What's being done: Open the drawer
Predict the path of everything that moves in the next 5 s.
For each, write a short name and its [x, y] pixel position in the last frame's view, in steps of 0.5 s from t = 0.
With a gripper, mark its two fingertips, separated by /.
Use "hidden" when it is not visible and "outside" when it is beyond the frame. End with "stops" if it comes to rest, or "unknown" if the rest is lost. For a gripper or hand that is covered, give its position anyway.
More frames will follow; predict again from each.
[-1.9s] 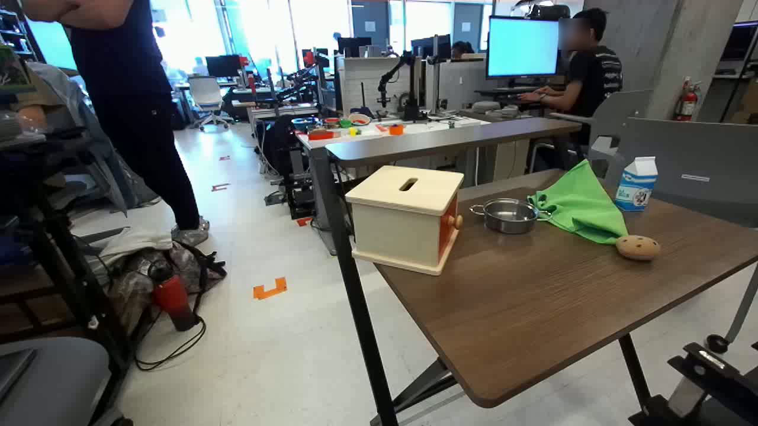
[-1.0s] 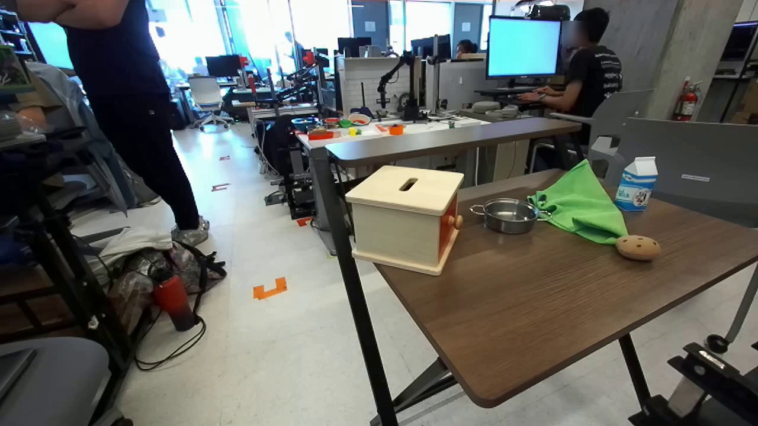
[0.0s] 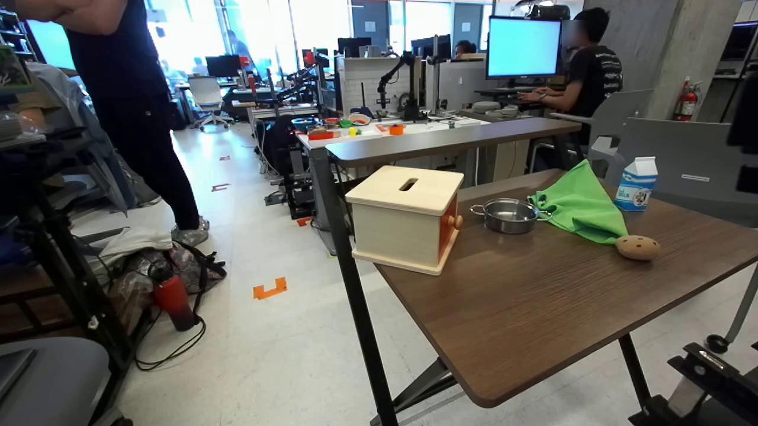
gripper: outside [656, 180]/[609, 191] [652, 179]/[605, 191] [605, 192]/[564, 203] [546, 216]/[526, 232] [530, 208]/[523, 228] [531, 209]/[524, 229] [531, 209]/[524, 230] [497, 199]/[496, 223] [487, 202]/[501, 233] [490, 184]/[498, 216]

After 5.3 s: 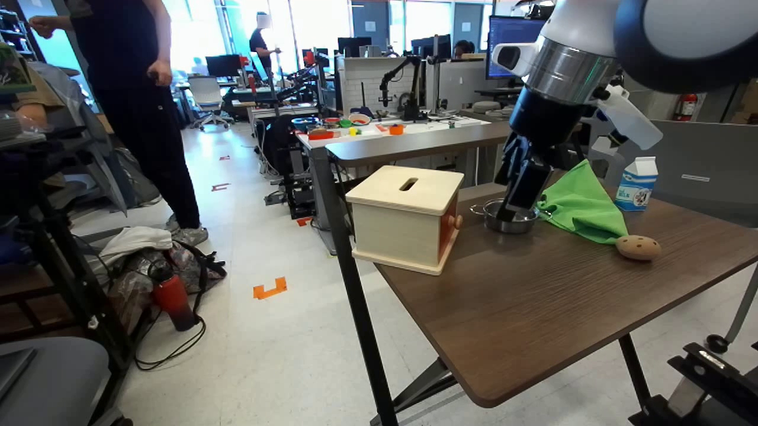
gripper: [499, 184]/[502, 218] [515, 198]/[507, 231] [515, 213]/[501, 245] [507, 220]/[488, 249] [502, 224]/[481, 252] [486, 220]/[465, 247] [467, 227]/[453, 247] [464, 231]/[462, 236] [462, 220]/[455, 237] [460, 216]/[452, 236] [459, 224]/[456, 232]

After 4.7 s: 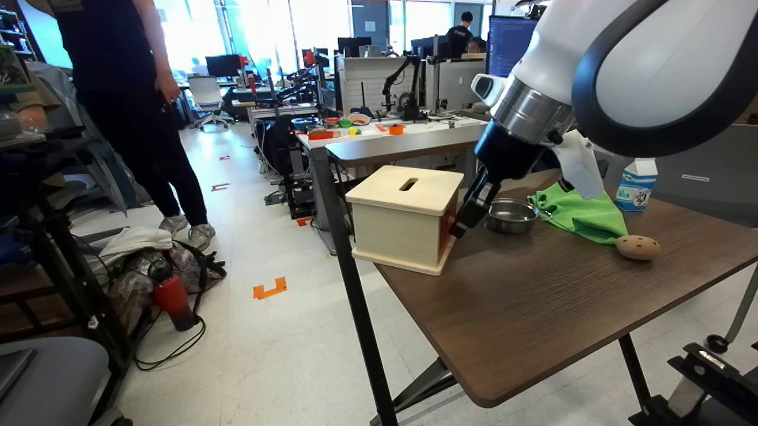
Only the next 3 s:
wooden drawer with red front: [416, 221] [419, 222] [436, 224] [467, 229] [487, 233] stops
gripper: [458, 223]/[454, 234] [460, 224]/[457, 232] [476, 227]/[474, 236] [509, 236]/[510, 245] [544, 255]/[552, 278] [550, 246]/[576, 289] [593, 197]/[625, 232]

